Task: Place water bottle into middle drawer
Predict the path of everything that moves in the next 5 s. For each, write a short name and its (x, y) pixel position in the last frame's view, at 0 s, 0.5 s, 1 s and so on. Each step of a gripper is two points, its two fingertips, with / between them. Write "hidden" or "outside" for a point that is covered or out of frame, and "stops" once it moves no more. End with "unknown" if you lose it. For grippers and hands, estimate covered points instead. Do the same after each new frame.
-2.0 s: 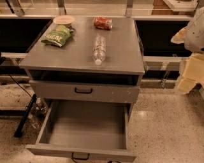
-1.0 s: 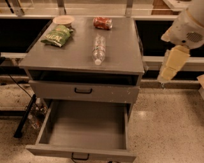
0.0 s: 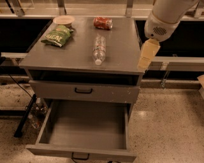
robot gripper: (141, 70)/(147, 34) (139, 73)/(142, 36) (138, 74)/(142, 36) (136, 71)/(139, 35) (135, 69)/(137, 33) (134, 69)/(134, 32) (134, 68)/(131, 33) (130, 65)/(126, 30) (123, 61)/(119, 27) (118, 60)/(113, 28) (117, 60)/(111, 28)

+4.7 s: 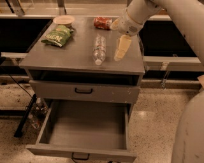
robot gripper: (117, 60)/(111, 28) (117, 60)/(112, 28) (117, 60)/(113, 28) (115, 58)/(111, 28) (113, 57)/(109, 26) (111, 55)/(105, 23) (110, 54)/(101, 19) (107, 55)/(97, 19) (106, 57)/(95, 22) (106, 58)/(94, 23) (105, 59)/(93, 24)

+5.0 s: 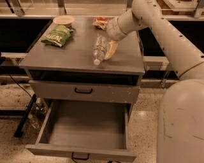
clear plastic water bottle: (100, 50) (100, 50) (100, 50) (99, 50) (96, 48) (93, 45) (90, 40) (88, 35) stops
robot gripper: (105, 59)/(93, 24) (105, 60)/(92, 25) (105, 60)/(90, 25) (102, 62)/(88, 28) (99, 59)/(89, 34) (94, 53)/(89, 40) (93, 50)/(90, 44) (93, 49)/(91, 47) (93, 49)/(91, 47) (95, 53)/(90, 42) (96, 58)/(89, 38)

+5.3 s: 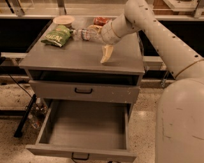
robot gripper: (101, 62)/(88, 28) (101, 62)/(88, 27) (100, 61)/(87, 27) (101, 60)/(87, 24) (102, 53)/(86, 13) (104, 45)/(84, 3) (104, 43)/(84, 3) (105, 40)/(84, 3) (107, 39)/(85, 4) (108, 38)/(86, 4) (106, 40)/(85, 9)

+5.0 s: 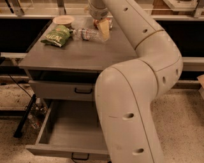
robot gripper: (106, 40)/(85, 9) (101, 42)/(82, 13) (99, 43)/(81, 14) (102, 45)/(85, 16) (108, 50)/(93, 21) (108, 49)/(94, 21) (108, 47)/(95, 20) (107, 47)/(93, 20) (104, 45)/(89, 17) (103, 46)/(88, 18) (103, 47)/(88, 19)

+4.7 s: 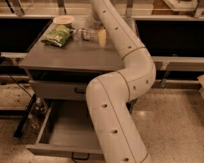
robot gripper: (103, 46)/(87, 18) (103, 48)/(88, 19) (102, 49)/(89, 20) (103, 48)/(89, 18) (103, 44)/(90, 13) (104, 40)/(90, 7) (103, 40)/(89, 7) (101, 42)/(88, 10) (99, 43)/(86, 12) (98, 43)/(87, 12) (97, 42)/(87, 11)

